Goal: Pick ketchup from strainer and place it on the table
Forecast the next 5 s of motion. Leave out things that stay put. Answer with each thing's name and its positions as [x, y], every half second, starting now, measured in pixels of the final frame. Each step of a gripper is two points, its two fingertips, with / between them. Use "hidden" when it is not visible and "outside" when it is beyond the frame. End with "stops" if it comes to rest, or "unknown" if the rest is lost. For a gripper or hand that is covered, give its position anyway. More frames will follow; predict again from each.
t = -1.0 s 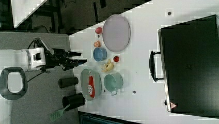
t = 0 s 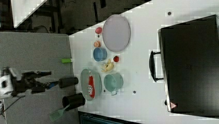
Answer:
red ketchup bottle: [91, 86] [91, 86] [91, 86] [91, 86] [91, 86] [89, 86] [86, 87] [81, 83] [77, 77] [73, 71] [88, 71]
black robot gripper: [58, 83]/[51, 73] [66, 87]/[59, 84] [74, 89]/[68, 88] [82, 88]/[78, 87] [91, 87]/[87, 86] [92, 87]/[89, 87] [90, 88]/[86, 88] [85, 83]/[81, 83] [81, 77]/[77, 77] [78, 71]/[74, 70] [93, 71]/[89, 70]

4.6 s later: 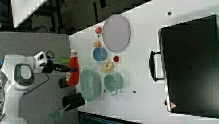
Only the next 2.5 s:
red ketchup bottle: [73, 70] [90, 71] [107, 72] [123, 72] [126, 69] [127, 67]
black robot gripper: [77, 70]/[73, 69] [95, 71]/[91, 70] [113, 71]/[108, 71] [128, 71]/[123, 71] [121, 66]/[115, 65] [117, 62]/[109, 62]

